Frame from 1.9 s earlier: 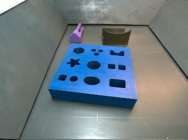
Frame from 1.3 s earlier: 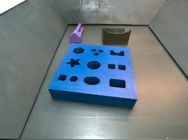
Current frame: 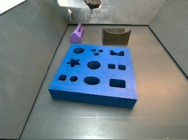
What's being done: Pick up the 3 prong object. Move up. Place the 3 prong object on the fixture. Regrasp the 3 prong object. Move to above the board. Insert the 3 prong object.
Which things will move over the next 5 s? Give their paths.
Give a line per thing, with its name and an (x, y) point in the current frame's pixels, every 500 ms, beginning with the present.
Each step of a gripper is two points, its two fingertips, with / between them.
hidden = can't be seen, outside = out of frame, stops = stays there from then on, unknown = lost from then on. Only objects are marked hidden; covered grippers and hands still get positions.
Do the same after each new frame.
purple three-prong object: (77, 34) (78, 34) (77, 34) (77, 34) (76, 33) (76, 33) (76, 27) (76, 21) (75, 13) (74, 5) (76, 1)
gripper: (89, 23)/(74, 21) (92, 29)/(77, 27) (89, 33)/(74, 31) (83, 33)/(77, 32) (83, 32)/(76, 31) (83, 33)/(77, 32) (83, 26)/(77, 25) (83, 21)/(77, 20) (83, 15)/(76, 14) (83, 5)/(75, 5) outside

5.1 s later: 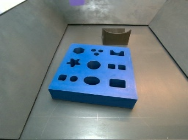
purple three-prong object: (77, 1) (91, 2) (103, 3) (110, 3) (111, 1) (115, 0) (118, 6) (118, 20) (119, 29) stops
gripper: outside outside (106, 1)/(96, 1) (112, 3)/(103, 3) (115, 2)/(107, 2) (121, 2)/(112, 2) (120, 14)/(112, 14) (119, 28)/(111, 28) (119, 34)/(112, 34) (126, 28)/(109, 28) (128, 15)/(110, 15)

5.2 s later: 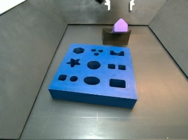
gripper: (130, 12)/(111, 12) outside outside outside outside outside outside (132, 4)/(111, 3) (129, 21)/(109, 21) (127, 33)/(109, 33) (123, 30)/(114, 30)

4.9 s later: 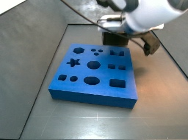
purple three-prong object: hidden (118, 6) hidden hidden hidden hidden hidden hidden hidden (99, 1) (105, 2)
gripper: (122, 33)/(114, 33) (124, 18)/(116, 18) (127, 1)/(117, 1) outside outside outside outside outside outside outside outside

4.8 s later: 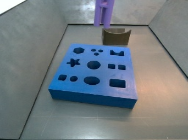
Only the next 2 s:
purple three-prong object: (105, 2) (105, 2) (104, 13) (101, 30) (101, 28)
gripper: outside outside (111, 8)/(98, 5) (103, 30)/(95, 26) (100, 29)/(94, 24)

